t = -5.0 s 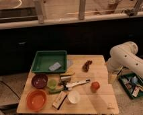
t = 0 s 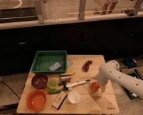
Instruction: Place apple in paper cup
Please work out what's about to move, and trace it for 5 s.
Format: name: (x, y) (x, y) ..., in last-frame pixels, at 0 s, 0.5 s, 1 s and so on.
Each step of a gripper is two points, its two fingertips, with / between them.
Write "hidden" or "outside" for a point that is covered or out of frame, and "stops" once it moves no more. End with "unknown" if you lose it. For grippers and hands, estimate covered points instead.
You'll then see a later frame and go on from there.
red apple: (95, 86) (95, 85) (95, 85) (94, 85) (94, 84) (94, 84) (93, 83) (93, 83) (93, 82) stops
robot's right gripper: (103, 92)/(92, 80) (103, 92)/(92, 80) (104, 92)/(92, 80) (104, 92)/(92, 81) (103, 91)/(92, 82) (102, 91)/(92, 82) (101, 89)/(94, 83) (99, 86)/(96, 84) (99, 84)/(97, 82) (97, 82)/(95, 80) (93, 81)/(91, 79)

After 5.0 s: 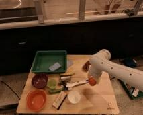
red apple: (92, 81) (91, 83) (89, 84) (88, 85) (86, 86) (85, 88) (83, 89) (82, 90) (80, 91) (79, 93) (78, 92)
white paper cup: (74, 97) (74, 98) (73, 98) (73, 98) (73, 99) (73, 99) (72, 100) (72, 100) (72, 101) stops
robot's right gripper: (93, 81)/(91, 79) (89, 81)/(88, 80) (85, 82)/(84, 81) (81, 83)/(79, 82) (79, 86)/(77, 86) (78, 87)/(77, 87) (78, 88)/(76, 88) (77, 89)/(76, 89) (77, 91)/(75, 90) (77, 92)/(75, 91) (76, 90)/(75, 90)

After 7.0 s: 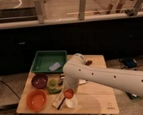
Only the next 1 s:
red apple: (69, 94) (71, 101) (71, 101)

